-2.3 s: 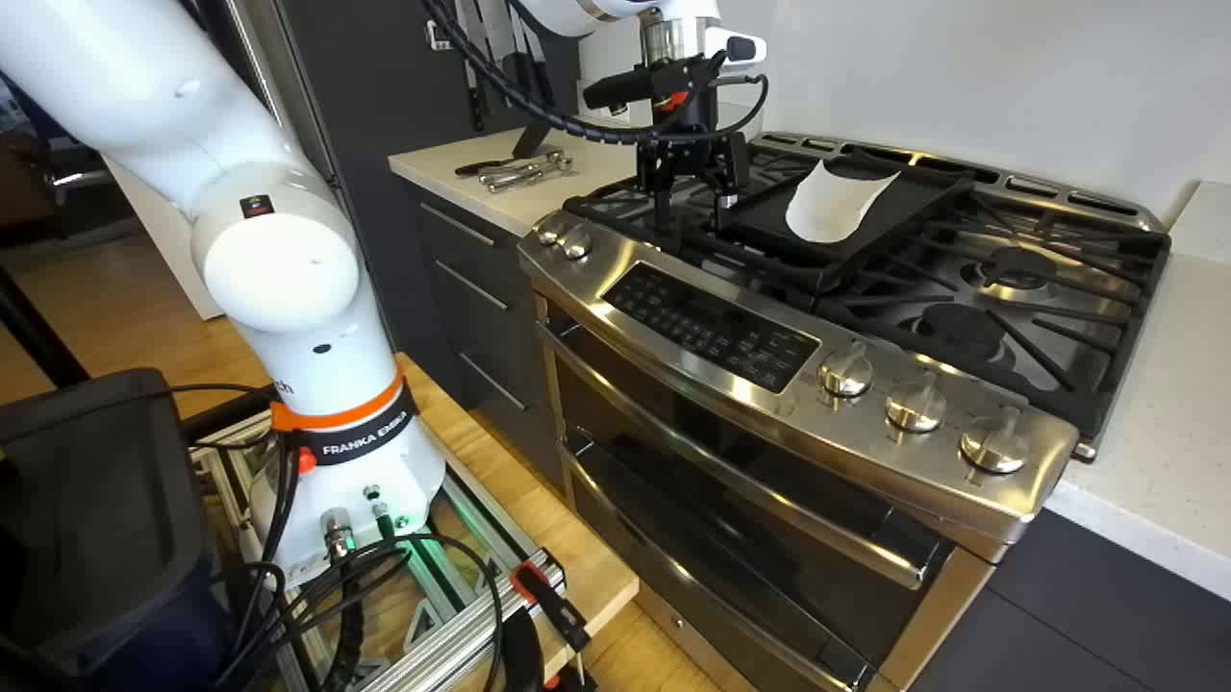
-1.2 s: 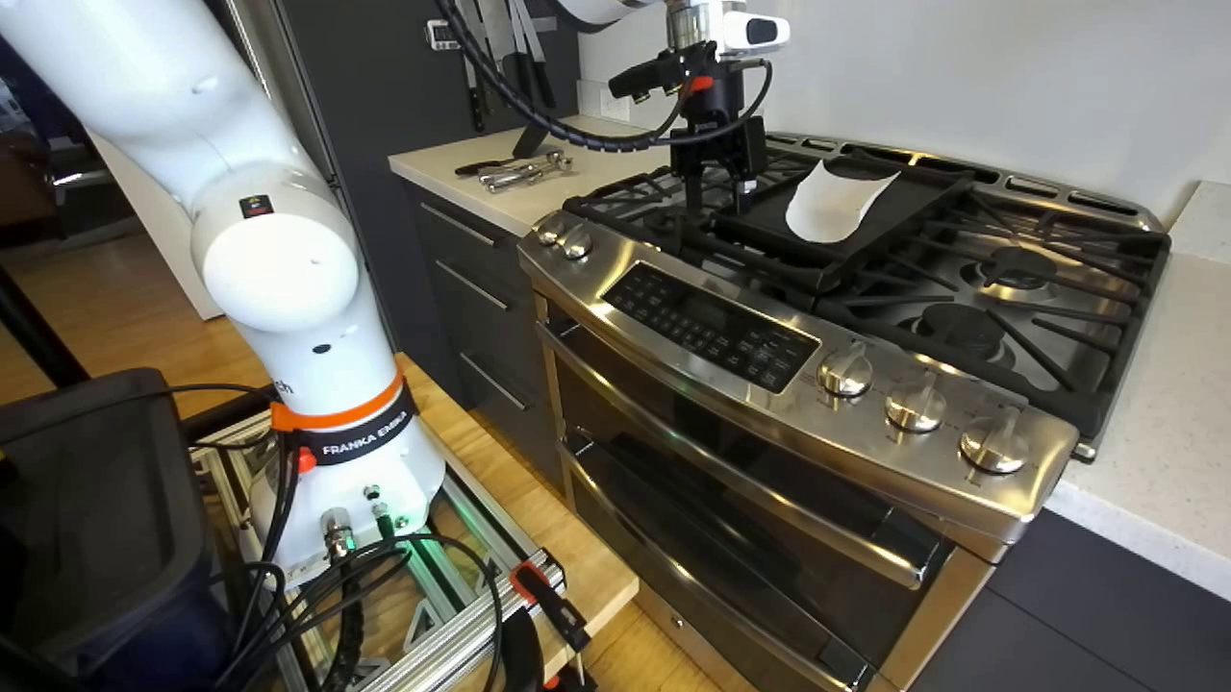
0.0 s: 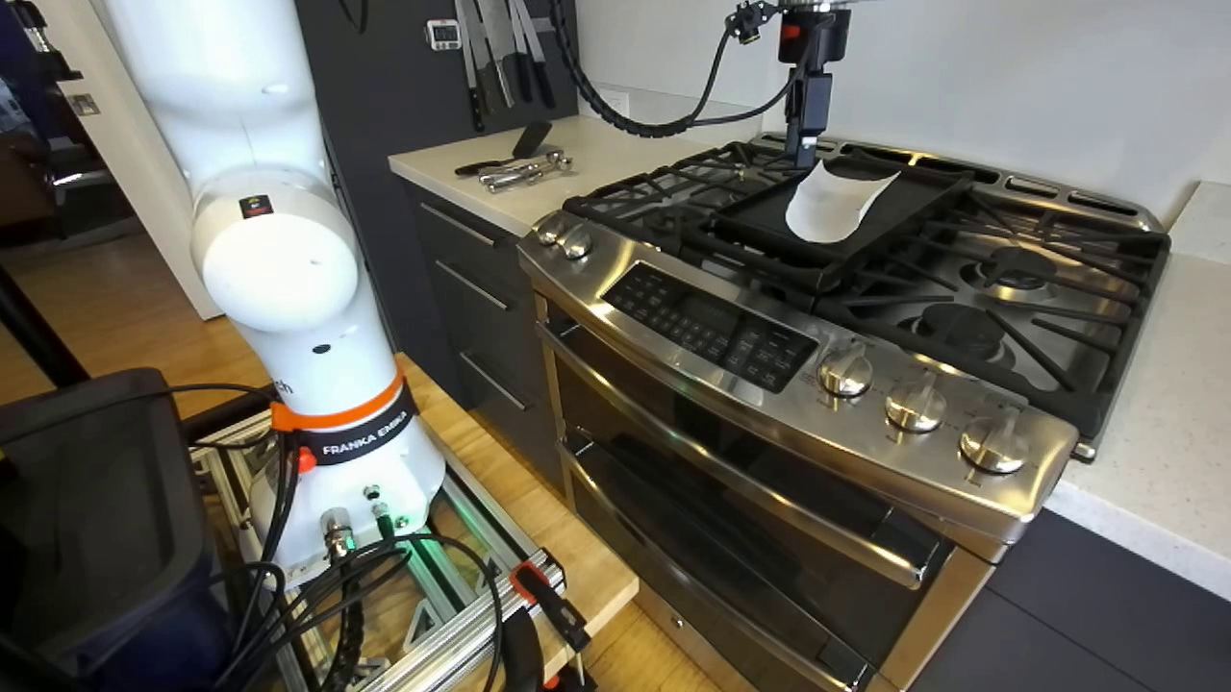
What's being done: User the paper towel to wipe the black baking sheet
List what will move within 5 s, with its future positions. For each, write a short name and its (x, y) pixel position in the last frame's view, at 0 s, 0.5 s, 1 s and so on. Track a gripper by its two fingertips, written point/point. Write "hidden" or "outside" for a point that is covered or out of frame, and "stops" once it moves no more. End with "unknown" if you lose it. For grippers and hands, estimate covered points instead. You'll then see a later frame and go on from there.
white paper towel: (835, 200) (835, 200) (835, 200) (834, 200) (832, 196) (828, 189) (830, 185) (840, 183) (850, 181) (873, 172) (902, 171)
gripper: (805, 167)/(794, 154) (806, 187)/(801, 172) (822, 209)/(825, 186) (817, 222)/(824, 198) (823, 225)/(829, 205) (828, 215)/(830, 208) (835, 211)/(836, 210) (857, 205)/(857, 205) (858, 201)/(859, 201) (881, 178)/(881, 178) (910, 188)/(909, 188)

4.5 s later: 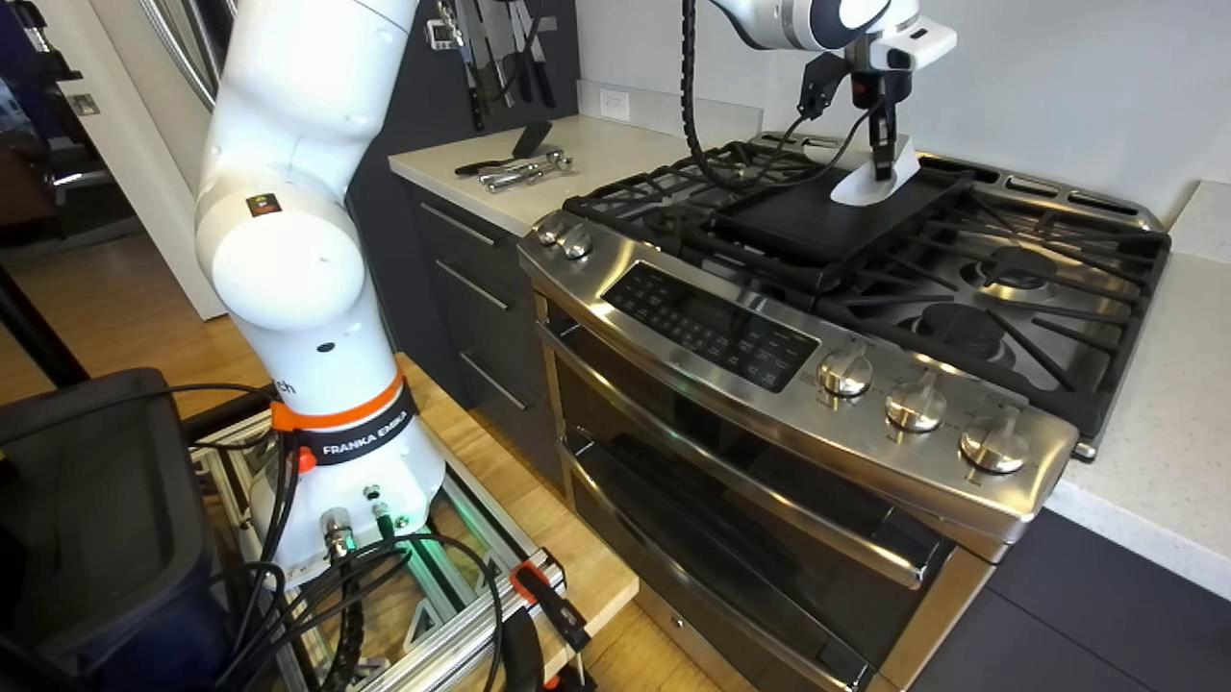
white paper towel: (875, 171) (904, 171) (914, 173) (885, 178) (863, 187) (847, 203) (852, 198) (821, 176) (762, 171) (787, 194) (832, 196)
gripper: (884, 178)/(884, 178) (911, 188)/(911, 188) (927, 188)/(927, 187) (899, 195)/(899, 194) (876, 207)/(876, 207) (860, 226)/(860, 226) (867, 224)/(867, 223) (839, 199)/(839, 199) (774, 199)/(774, 198) (802, 223)/(802, 223) (857, 227)/(856, 227)

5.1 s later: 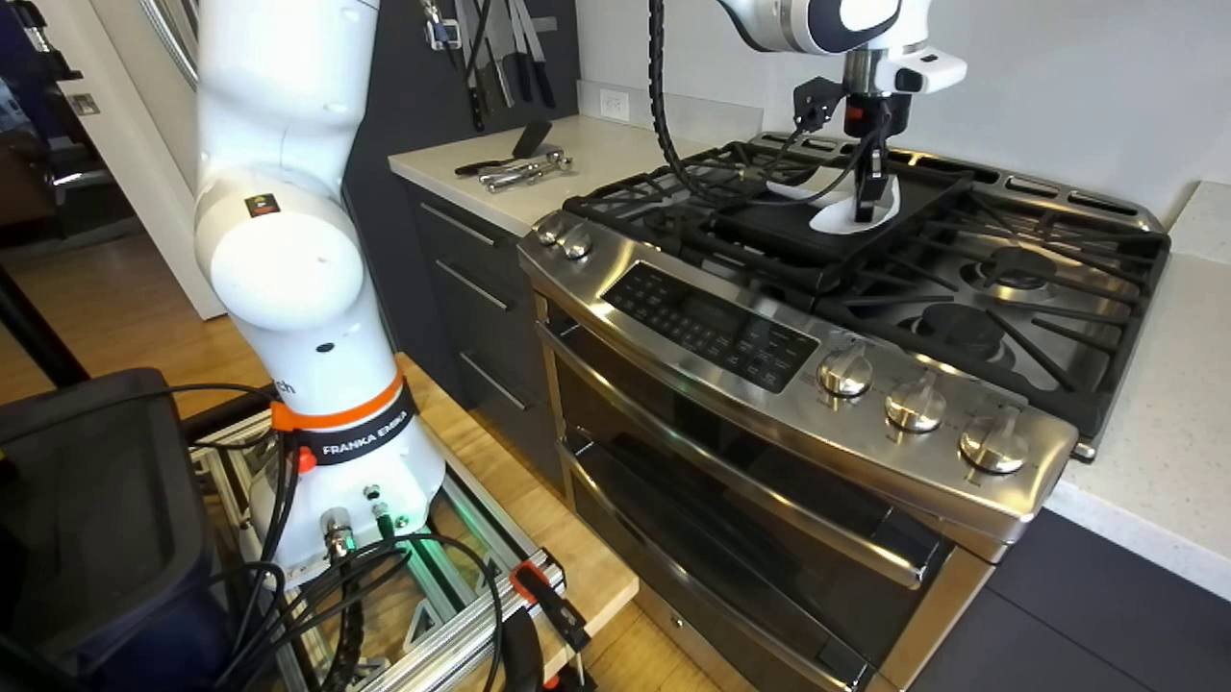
white paper towel: (844, 196) (813, 197) (781, 197) (766, 203) (804, 221) (797, 213) (757, 193) (725, 188) (735, 190) (773, 194) (819, 210)
gripper: (863, 222)/(863, 221) (824, 202)/(824, 202) (777, 211)/(776, 211) (778, 233)/(777, 232) (830, 254)/(829, 254) (823, 248)/(822, 247) (769, 221)/(769, 221) (733, 215)/(733, 214) (745, 214)/(745, 214) (790, 221)/(790, 220) (838, 238)/(838, 238)

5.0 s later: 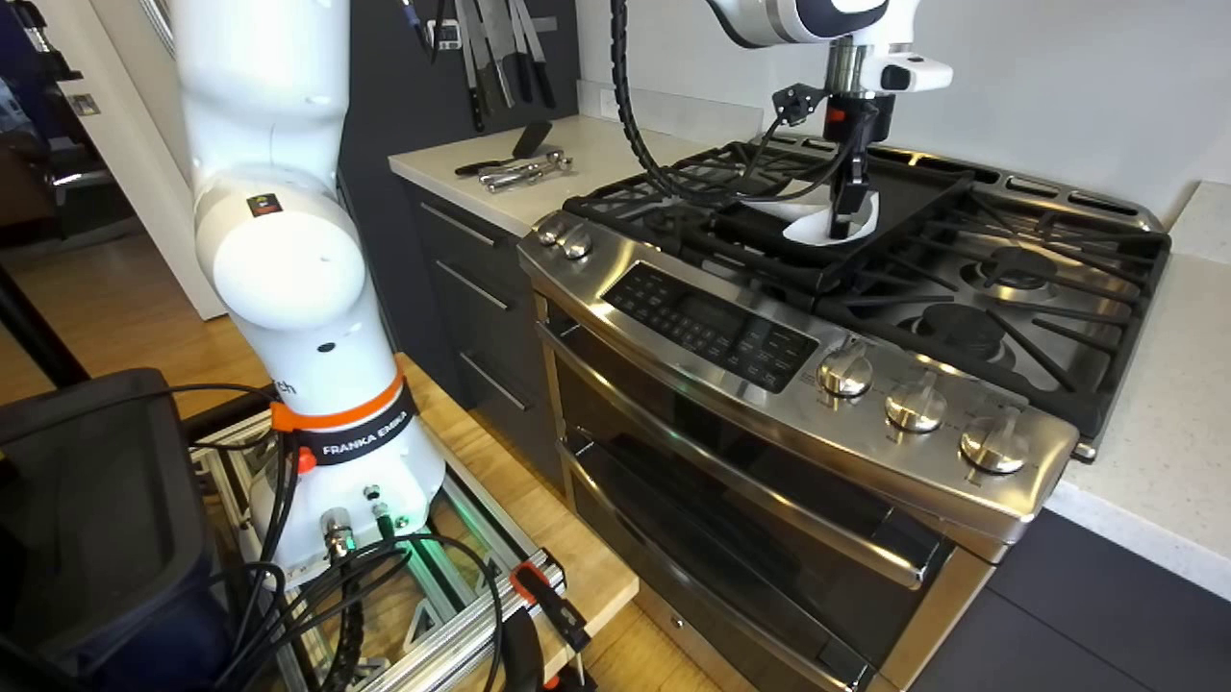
white paper towel: (819, 210) (837, 210) (830, 201) (793, 184) (787, 180) (790, 178) (793, 177) (829, 184) (865, 191) (888, 186) (869, 175)
gripper: (838, 238)/(838, 238) (862, 241)/(862, 240) (856, 228)/(856, 228) (808, 208)/(808, 207) (765, 204)/(765, 203) (776, 200)/(776, 199) (805, 200)/(805, 200) (847, 213)/(847, 213) (889, 224)/(889, 224) (903, 209)/(903, 208) (880, 194)/(880, 193)

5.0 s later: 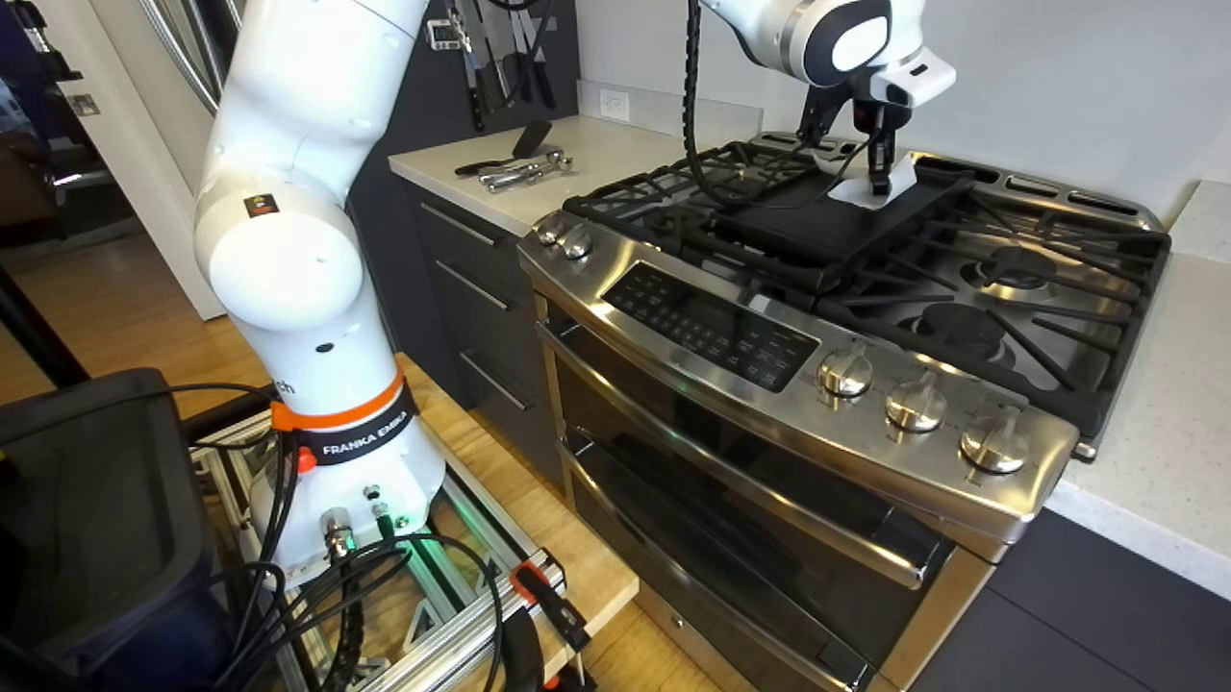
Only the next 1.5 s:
white paper towel: (869, 175) (841, 173) (848, 177) (859, 182)
gripper: (880, 194)/(880, 193) (851, 197)/(851, 197) (857, 197)/(857, 195) (870, 179)/(867, 162)

